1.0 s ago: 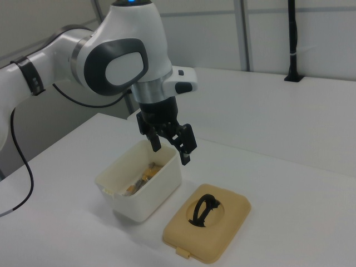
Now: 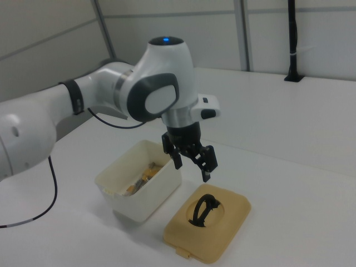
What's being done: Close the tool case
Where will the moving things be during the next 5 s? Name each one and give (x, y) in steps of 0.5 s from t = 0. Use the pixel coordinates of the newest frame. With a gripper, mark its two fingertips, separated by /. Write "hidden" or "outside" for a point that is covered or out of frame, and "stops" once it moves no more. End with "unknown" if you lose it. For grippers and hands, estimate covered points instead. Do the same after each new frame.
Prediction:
tan lid with black handle: (207, 222) (207, 222) (207, 222) (207, 222) (207, 222) (208, 223) (207, 220) (201, 205) (195, 191) (175, 177) (161, 174)
gripper: (207, 180)/(181, 169) (200, 187)/(176, 177) (208, 196)/(185, 186) (207, 201)/(185, 191) (207, 207)/(188, 199) (203, 208)/(195, 205) (206, 207)/(203, 205) (199, 191)/(196, 190) (191, 176)/(188, 175) (171, 163)/(168, 162) (142, 155)/(140, 154)

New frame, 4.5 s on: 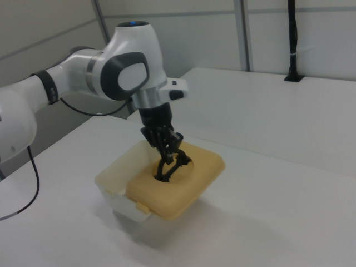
tan lid with black handle: (175, 177) (161, 174) (146, 172) (132, 169) (132, 167) stops
gripper: (171, 163)/(168, 162) (142, 155)/(140, 154) (126, 159)/(124, 158) (125, 156)/(123, 155) (129, 153)/(127, 152) (127, 153)/(125, 152) (132, 155)/(123, 152) (134, 153)/(117, 148) (143, 148)/(123, 144) (157, 144)/(134, 141) (163, 146)/(138, 142)

